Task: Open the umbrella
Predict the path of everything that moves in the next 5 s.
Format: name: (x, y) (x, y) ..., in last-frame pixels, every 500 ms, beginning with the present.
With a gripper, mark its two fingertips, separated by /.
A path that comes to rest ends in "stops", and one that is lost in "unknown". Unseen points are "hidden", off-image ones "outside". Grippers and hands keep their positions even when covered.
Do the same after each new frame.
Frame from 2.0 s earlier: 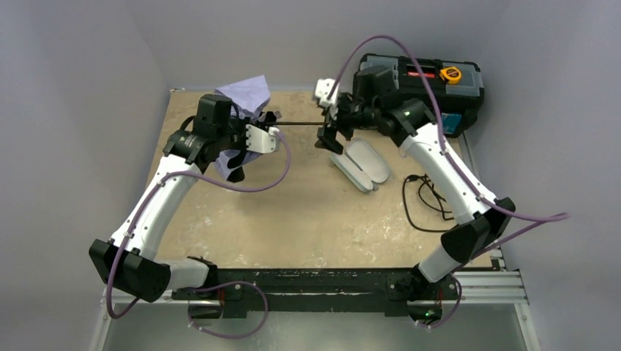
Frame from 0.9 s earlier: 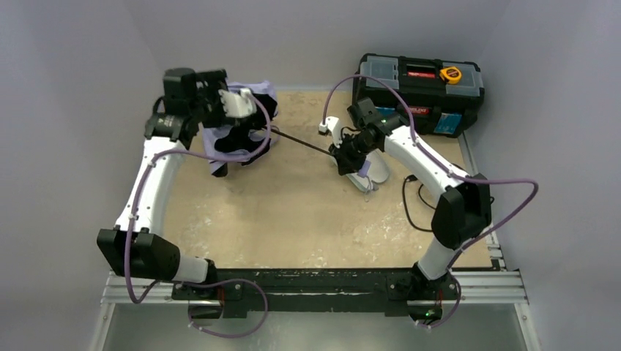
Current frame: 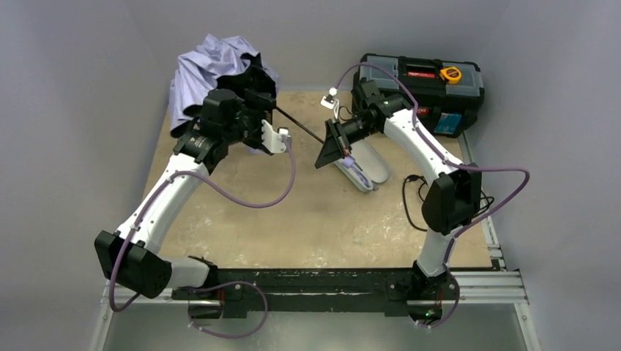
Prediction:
lavender umbrella with black lining: (238, 97) (241, 127) (254, 144) (267, 149) (276, 168) (281, 174) (277, 177) (268, 175) (255, 173) (250, 170) (241, 164)
robot's left gripper: (270, 96)/(270, 126) (272, 120)/(271, 121) (251, 77)/(251, 78) (277, 114)/(278, 114) (282, 124)/(287, 134) (253, 165)/(256, 177) (262, 171)/(263, 176) (230, 188)/(230, 190) (220, 135)/(233, 157) (264, 142)/(268, 151) (265, 139)/(266, 141)
robot's right gripper: (315, 166)/(315, 166) (313, 163)/(313, 157) (345, 42)/(354, 24) (289, 77)/(298, 53) (277, 55)/(277, 55) (274, 101)/(274, 100) (263, 109)/(263, 108) (270, 78)/(270, 78) (266, 77)/(266, 77) (255, 79)/(255, 79) (254, 62)/(254, 62)

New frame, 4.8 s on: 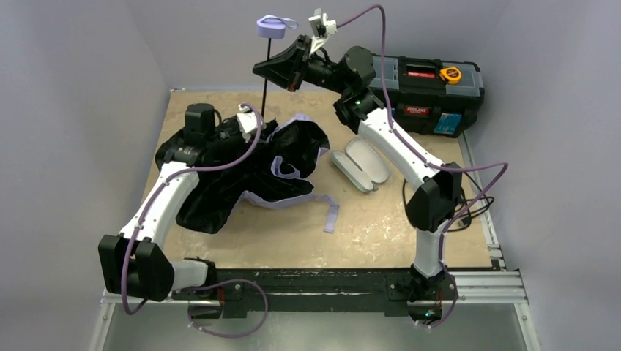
lavender umbrella with black lining: (244, 167) (235, 157) (237, 145) (228, 142) (225, 136) (223, 140) (231, 158) (236, 165) (238, 160) (233, 150) (220, 143)
robot's left gripper: (266, 141)/(267, 143) (259, 128)/(261, 133) (257, 124)/(261, 131) (250, 137)/(254, 144) (236, 126)/(249, 150) (244, 126)/(255, 151) (251, 124)/(265, 149) (254, 124)/(261, 136) (256, 132)/(258, 136) (252, 133)/(254, 137) (252, 129)/(254, 132)
robot's right gripper: (254, 66)/(254, 66) (260, 51)/(260, 51) (262, 49)/(262, 49) (273, 32)/(273, 32) (274, 36)/(274, 36) (293, 34)/(293, 34) (260, 38)/(260, 38) (254, 49)/(254, 49) (254, 49)/(254, 49) (259, 49)/(259, 49) (264, 34)/(265, 34)

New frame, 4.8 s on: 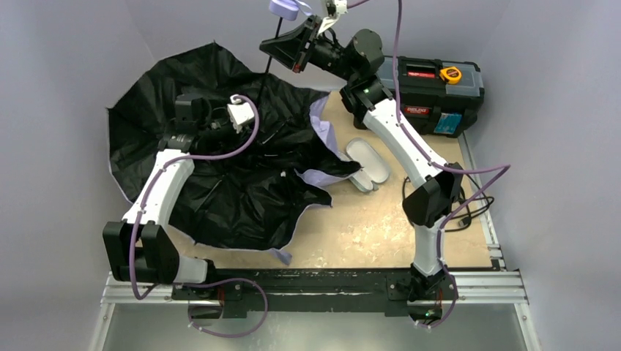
lavender umbrella with black lining: (229, 147) (200, 133) (161, 107) (147, 76) (152, 61) (168, 70) (176, 82) (180, 91) (183, 99) (187, 100) (197, 92)
robot's left gripper: (253, 129)/(254, 133) (244, 124)/(246, 127) (206, 66)/(209, 71) (198, 40)/(199, 45) (207, 38)/(207, 43) (218, 55)/(218, 59) (227, 73)/(225, 81) (220, 90)/(219, 95) (250, 102)/(249, 107) (228, 94)/(228, 98) (232, 82)/(233, 84)
robot's right gripper: (261, 41)/(261, 41) (270, 34)/(270, 34) (332, 100)/(348, 59) (339, 59)/(364, 35) (276, 112)/(285, 93) (270, 158)/(271, 157) (280, 171)/(280, 171) (295, 168)/(295, 168) (291, 161)/(291, 161) (292, 160)/(292, 160) (302, 155)/(302, 155)

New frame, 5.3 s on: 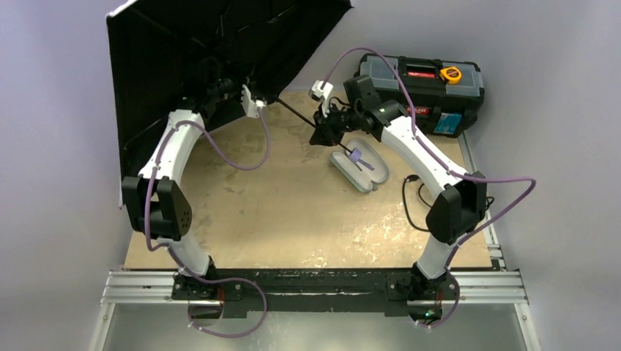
lavender umbrella with black lining: (213, 73) (201, 63) (191, 67) (182, 99) (192, 102) (192, 108) (192, 113) (185, 112) (201, 89) (208, 78) (188, 85)
robot's left gripper: (247, 62)/(247, 64) (235, 25)/(235, 28) (231, 21)/(231, 24) (206, 66)/(206, 68) (218, 77)/(218, 86) (223, 91)/(223, 99) (225, 101)/(226, 111) (228, 109)/(229, 114) (212, 56)/(213, 61) (223, 33)/(223, 39) (194, 38)/(198, 56)
robot's right gripper: (313, 145)/(314, 145) (317, 134)/(317, 132) (316, 131)/(316, 128) (305, 155)/(305, 153) (312, 167)/(312, 166) (313, 168)/(313, 168) (313, 168)/(313, 168) (316, 170)/(316, 170) (325, 150)/(325, 150) (328, 136)/(328, 134) (310, 153)/(310, 151)

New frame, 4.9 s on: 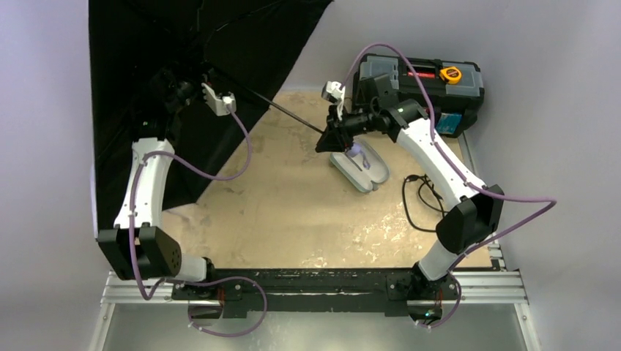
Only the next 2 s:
lavender umbrella with black lining: (194, 89) (180, 87) (199, 106) (217, 111) (221, 118)
robot's left gripper: (198, 45)/(201, 61) (182, 35)/(191, 60) (240, 145)/(245, 177) (258, 190)/(259, 224) (271, 204)/(280, 230)
robot's right gripper: (317, 150)/(317, 148) (283, 157)/(283, 156) (276, 168)/(276, 168) (283, 181)/(292, 168) (330, 167)/(346, 149)

